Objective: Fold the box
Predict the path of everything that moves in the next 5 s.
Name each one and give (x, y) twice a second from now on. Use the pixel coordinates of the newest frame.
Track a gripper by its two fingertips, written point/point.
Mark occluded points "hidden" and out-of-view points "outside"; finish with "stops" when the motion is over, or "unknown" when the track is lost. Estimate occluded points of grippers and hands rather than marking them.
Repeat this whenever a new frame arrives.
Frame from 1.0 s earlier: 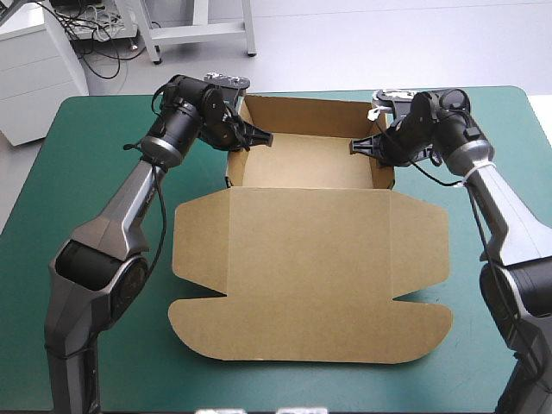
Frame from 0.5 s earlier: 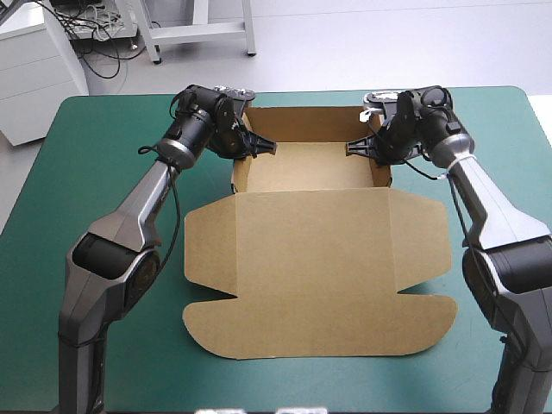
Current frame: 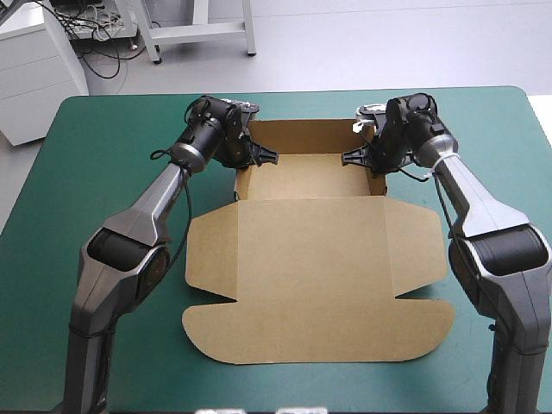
brown cardboard box: (314, 249) (313, 249) (312, 248) (312, 248) (312, 248) (312, 248) (312, 248) (312, 248) (333, 245) (369, 239) (405, 234)
left gripper: (241, 173)/(248, 173) (237, 172)/(249, 173) (230, 169)/(252, 170) (220, 150)/(248, 153) (207, 127)/(245, 128) (157, 155)/(206, 159) (85, 222)/(147, 230) (54, 257)/(123, 264) (52, 261)/(121, 269) stops
right gripper: (372, 176)/(378, 176) (368, 176)/(381, 176) (363, 177)/(386, 176) (365, 171)/(396, 169) (378, 152)/(415, 149) (386, 142)/(425, 139) (374, 150)/(411, 146) (357, 166)/(389, 163) (376, 172)/(403, 170) (422, 169)/(440, 169) (467, 167)/(478, 167)

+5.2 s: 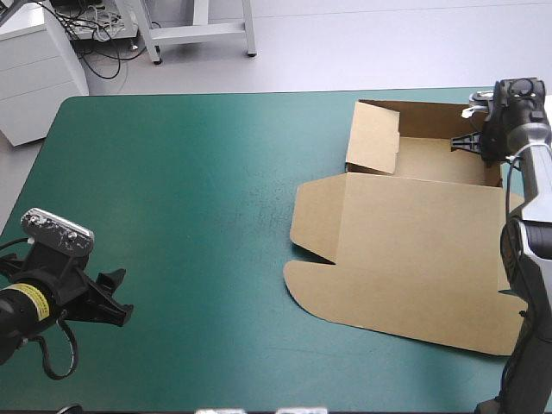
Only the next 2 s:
brown cardboard box: (421, 231) (464, 232) (468, 234) stops
right gripper: (487, 166)/(494, 166) (536, 175)/(546, 177) (522, 167)/(549, 172) (496, 150)/(536, 160) (461, 191)/(524, 199)

